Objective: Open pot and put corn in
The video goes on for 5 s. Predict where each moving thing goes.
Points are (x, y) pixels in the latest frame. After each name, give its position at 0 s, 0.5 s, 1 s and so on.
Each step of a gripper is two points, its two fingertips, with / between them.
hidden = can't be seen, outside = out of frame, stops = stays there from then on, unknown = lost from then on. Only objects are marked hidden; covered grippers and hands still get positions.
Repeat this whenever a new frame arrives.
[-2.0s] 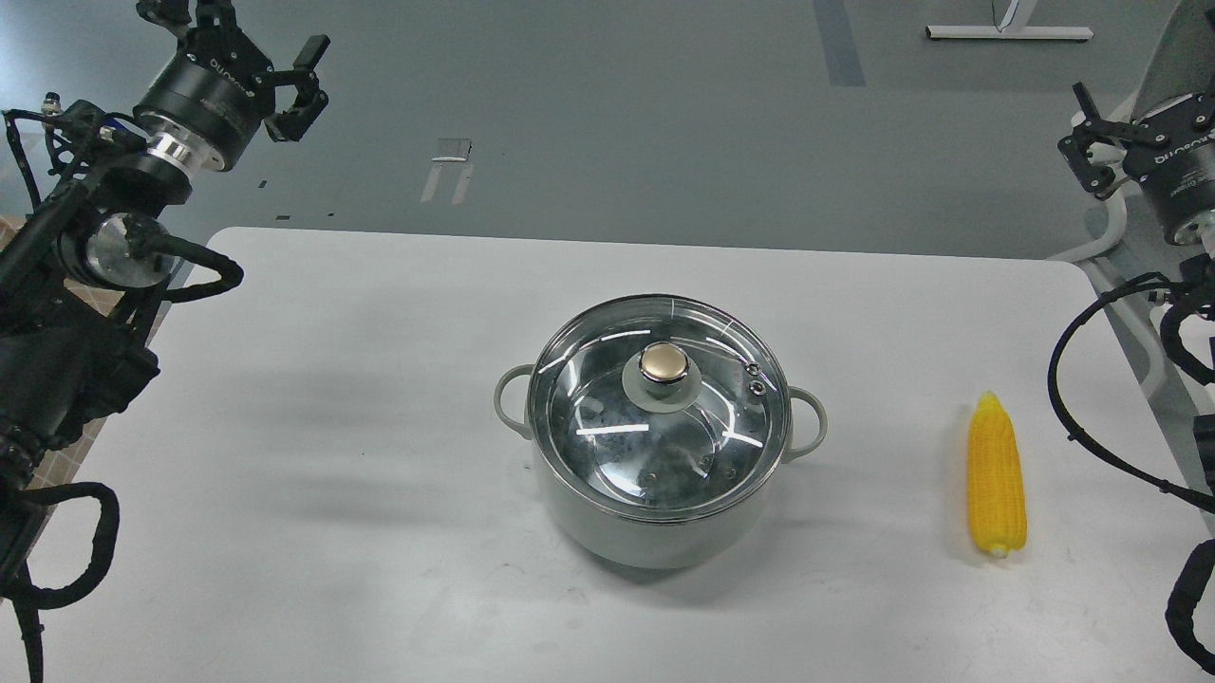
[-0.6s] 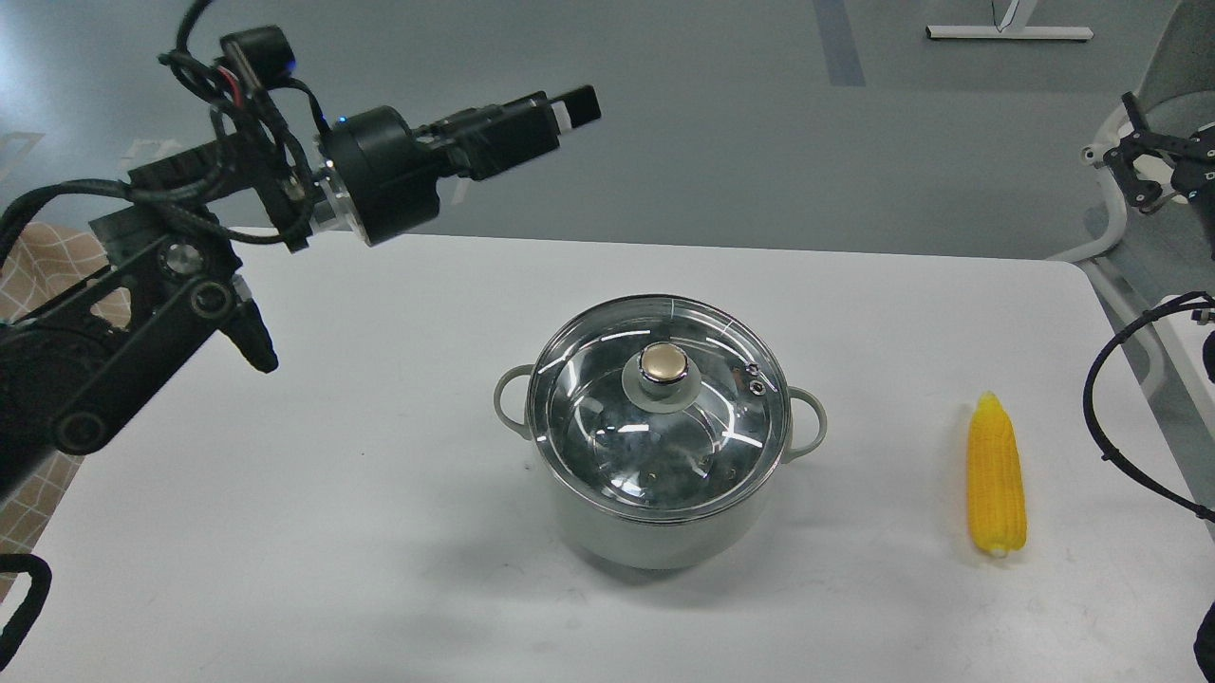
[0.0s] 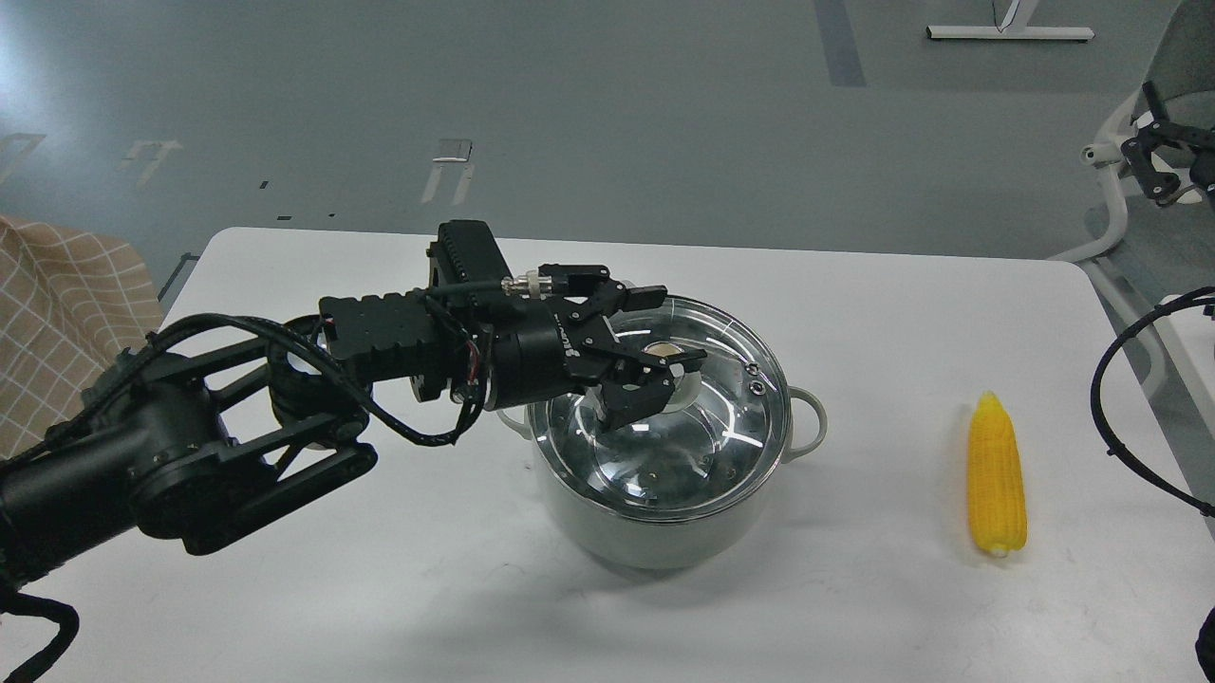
glass pot lid: (659, 404) (659, 404) (659, 404) (668, 383) (501, 334) (291, 340) (272, 397) (270, 424) (270, 440) stops
robot's left gripper: (707, 357)/(671, 300) (710, 374)/(675, 323) (698, 369)/(682, 347) (703, 333)/(687, 310) (492, 230)/(475, 207) (304, 282)/(283, 271) (268, 355)/(245, 348) (273, 371)/(248, 364) (290, 397)/(240, 384) (283, 337)/(228, 329) outside
robot's right gripper: outside/(1163, 77) outside/(1168, 70) outside/(1162, 70) outside/(1161, 71) outside/(1159, 75) outside/(1148, 83) outside/(1140, 87) outside/(1138, 87) outside/(1138, 88) outside/(1116, 115) outside/(1185, 173)

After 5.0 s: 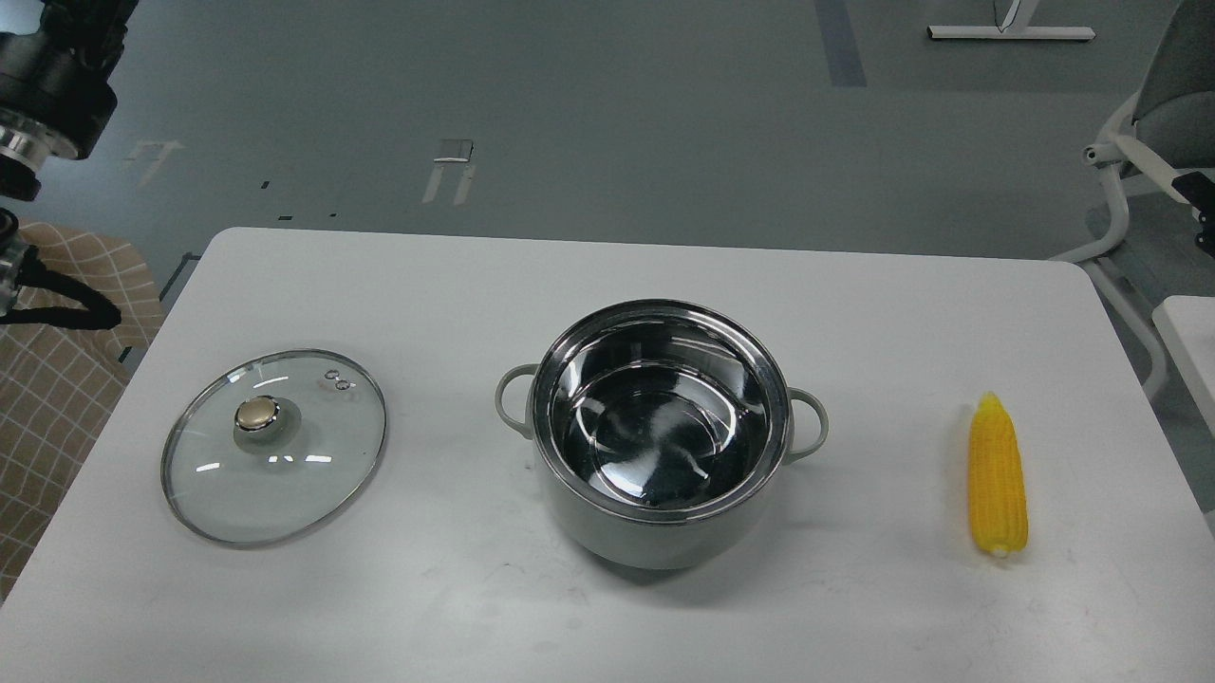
yellow corn cob: (995, 476) (995, 476) (995, 476) (995, 476) (999, 448) (819, 399) (647, 354) (677, 379) (683, 389) (656, 443) (646, 447)
robot's right gripper: outside/(1186, 175) (1040, 265)/(1106, 296) (969, 428)/(1047, 443) (972, 461)/(1024, 471) (992, 444)/(992, 444) (861, 206)/(861, 206) (635, 348)/(635, 348) (661, 373)/(676, 366) (647, 401)/(709, 372) (628, 408)/(696, 377) (659, 41)/(730, 76)

